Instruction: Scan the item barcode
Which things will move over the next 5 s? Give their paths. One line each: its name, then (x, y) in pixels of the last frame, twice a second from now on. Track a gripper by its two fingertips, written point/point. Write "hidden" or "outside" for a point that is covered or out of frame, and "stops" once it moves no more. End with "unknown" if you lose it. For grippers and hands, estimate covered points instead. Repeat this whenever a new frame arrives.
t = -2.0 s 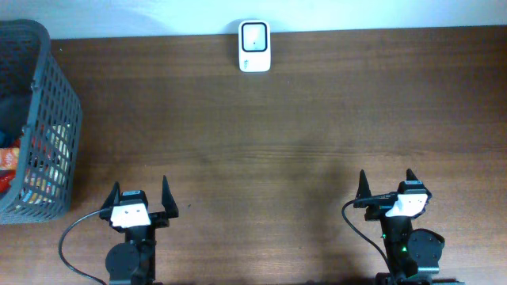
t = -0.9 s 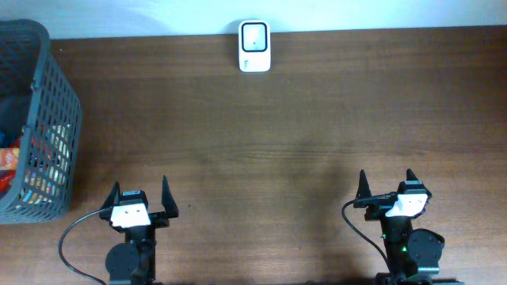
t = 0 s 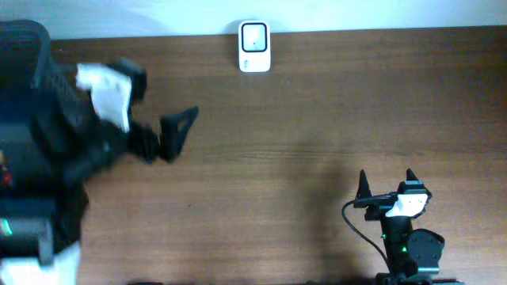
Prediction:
teal mouthwash bottle: hidden hidden (2, 139) (2, 139) (2, 139) hidden (186, 28) (286, 82) (299, 89) stops
robot's left gripper: (144, 84)/(193, 108) outside outside outside outside outside (227, 33)/(242, 32) (293, 83)/(305, 86) (288, 63)/(325, 73) (1, 39)/(56, 19) outside/(5, 121)

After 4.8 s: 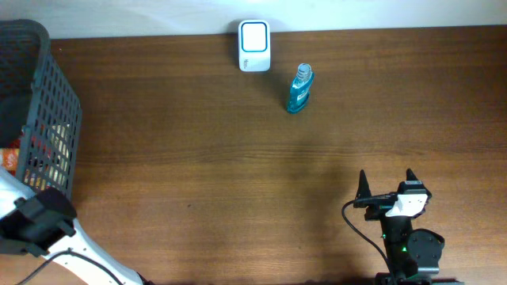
small orange box: (7, 158) hidden hidden (73, 45) (208, 89) (253, 102) stops
small black and red packet: hidden hidden hidden hidden hidden hidden hidden hidden (3, 111) (127, 61) (218, 93)
robot's left gripper: outside outside/(18, 134) (12, 157)/(12, 157) outside (230, 95)/(230, 95) (216, 85)/(250, 83) outside (21, 147)/(41, 136) (6, 116)/(6, 116) (110, 23)/(110, 23) (225, 89)/(225, 89)

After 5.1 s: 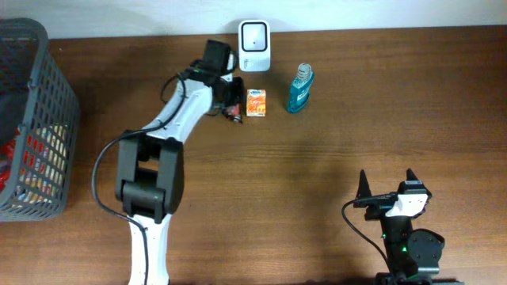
small orange box: (256, 103) (270, 105) (278, 107) stops
small black and red packet: (233, 105) (250, 109) (261, 112) stops
red snack bag: (14, 165) (14, 165) (14, 165) (14, 165) (16, 165) (31, 142) (100, 27) (174, 91) (215, 126) (217, 121) (231, 120)
robot's left gripper: (234, 93)/(234, 93) (254, 107)/(271, 104) (20, 14)/outside outside outside/(39, 146) outside (91, 15)/(91, 15) (189, 84)/(189, 84) (213, 103)/(218, 104) (199, 127)/(199, 127) (173, 81)/(190, 80)

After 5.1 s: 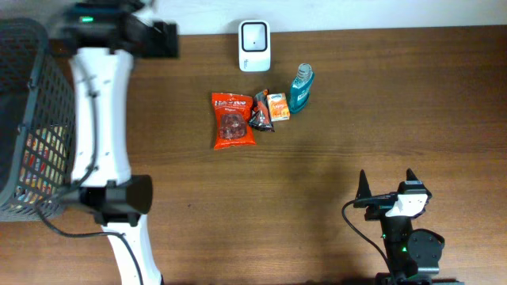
yellow snack bag: (44, 165) (44, 165) (43, 163) (37, 157) (32, 150) hidden hidden (143, 59) (202, 122) (199, 134) (199, 134)
robot's left gripper: (125, 42)/(170, 40) outside (14, 166)/(51, 151) (47, 168)/(47, 168) outside/(25, 125) (30, 160)/(30, 159) outside (156, 62)/(156, 62) (191, 127)/(210, 123) (143, 82)/(186, 67) (56, 86)/(102, 60)

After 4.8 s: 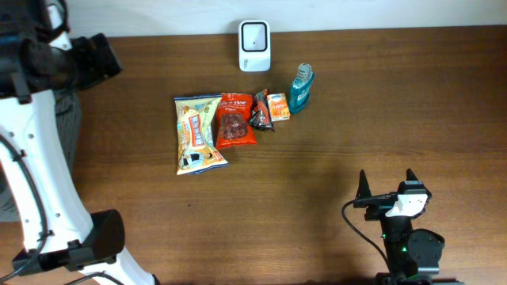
teal mouthwash bottle: (299, 89) (299, 89) (299, 89) (299, 89) (299, 89) (300, 99) (314, 115) (301, 133) (288, 141) (292, 139) (293, 126)
robot's left gripper: (69, 83)/(116, 59) (55, 87)/(102, 60) stops
robot's right gripper: (363, 171)/(405, 169) (364, 171)/(405, 169) (358, 171)/(403, 140) (313, 100)/(342, 94) (290, 57)/(319, 65) (300, 70)/(313, 74) (312, 91)/(322, 89) (277, 127)/(298, 125) (261, 153)/(296, 152) (285, 115)/(318, 124) (289, 128)/(312, 137)

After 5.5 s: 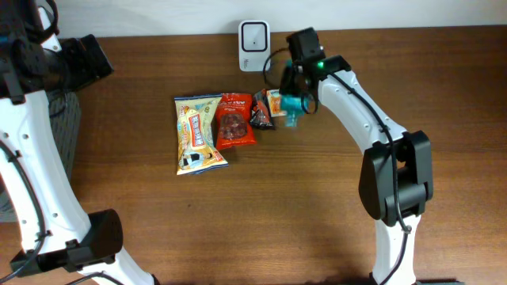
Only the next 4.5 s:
teal mouthwash bottle: (292, 93) (263, 44) (258, 36) (256, 38) (259, 35) (260, 44) (280, 28) (501, 120) (502, 151) (502, 151)
robot's right gripper: (286, 85)/(305, 88) (249, 38)/(264, 45) (253, 26)/(267, 37) (253, 32)/(266, 46) (247, 19)/(266, 27) (253, 36)/(271, 39) (282, 10)/(302, 14) (505, 102)/outside outside (347, 78)/(371, 89)

